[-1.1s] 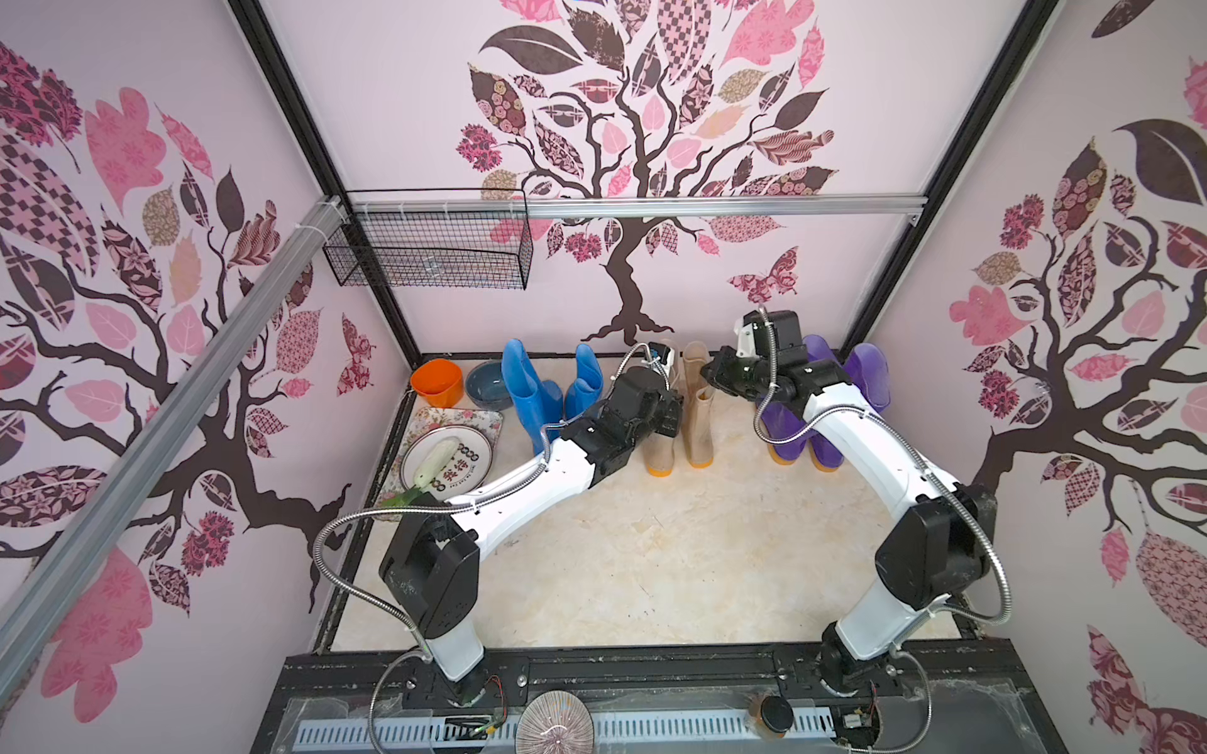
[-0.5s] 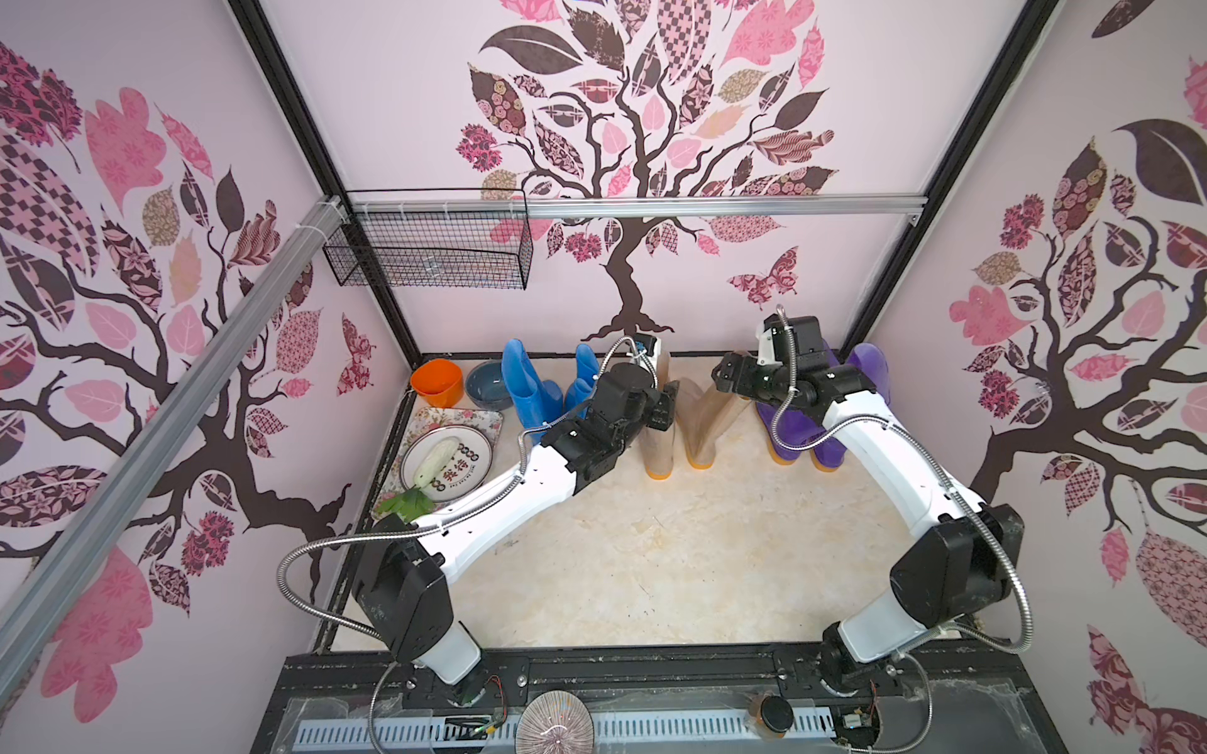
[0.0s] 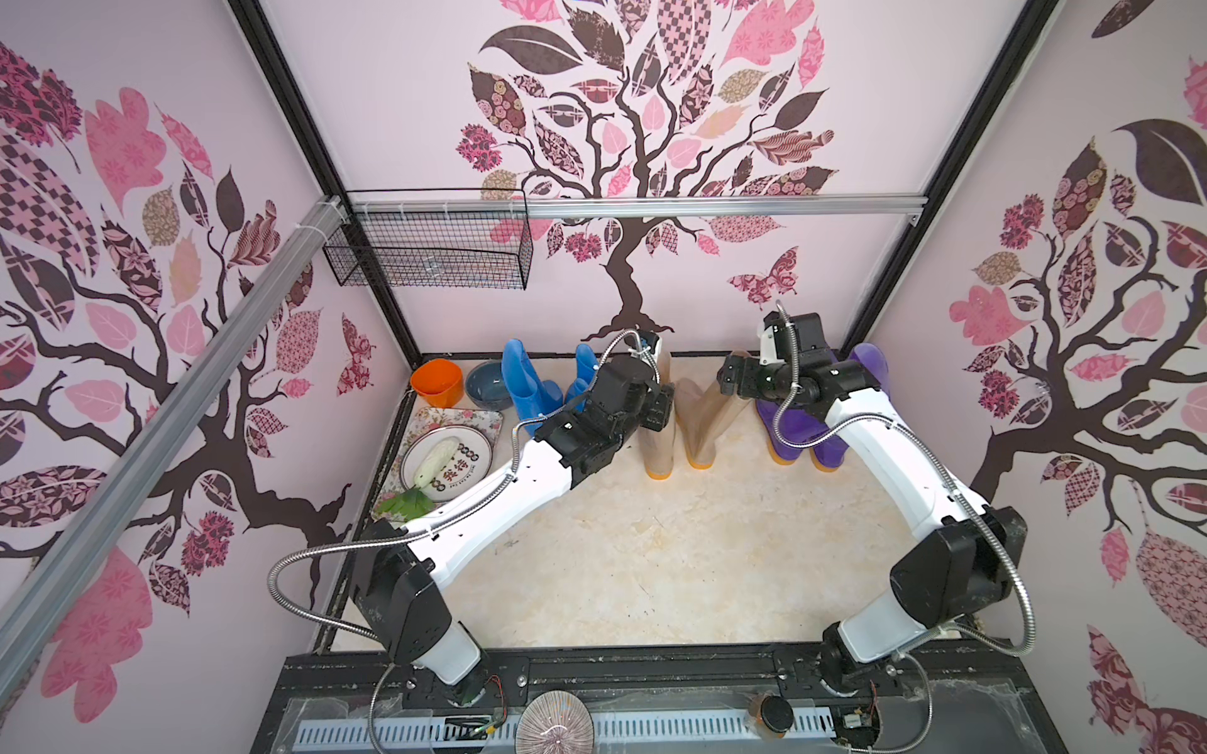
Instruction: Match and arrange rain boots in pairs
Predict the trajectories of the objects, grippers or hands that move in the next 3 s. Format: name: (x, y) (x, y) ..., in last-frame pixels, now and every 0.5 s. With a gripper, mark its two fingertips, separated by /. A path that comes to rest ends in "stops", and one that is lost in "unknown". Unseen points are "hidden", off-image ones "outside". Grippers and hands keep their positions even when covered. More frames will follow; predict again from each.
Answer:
left gripper: (641, 369)/(666, 375) (629, 371)/(653, 377) (479, 409)/(510, 411) (435, 460)/(467, 461) (447, 470)/(476, 470) (451, 463)/(479, 463) (451, 458)/(479, 458)
right gripper: (719, 385)/(722, 368) (738, 374)/(742, 355) (777, 449)/(799, 440) (785, 490)/(814, 482) (786, 476)/(816, 473) stops

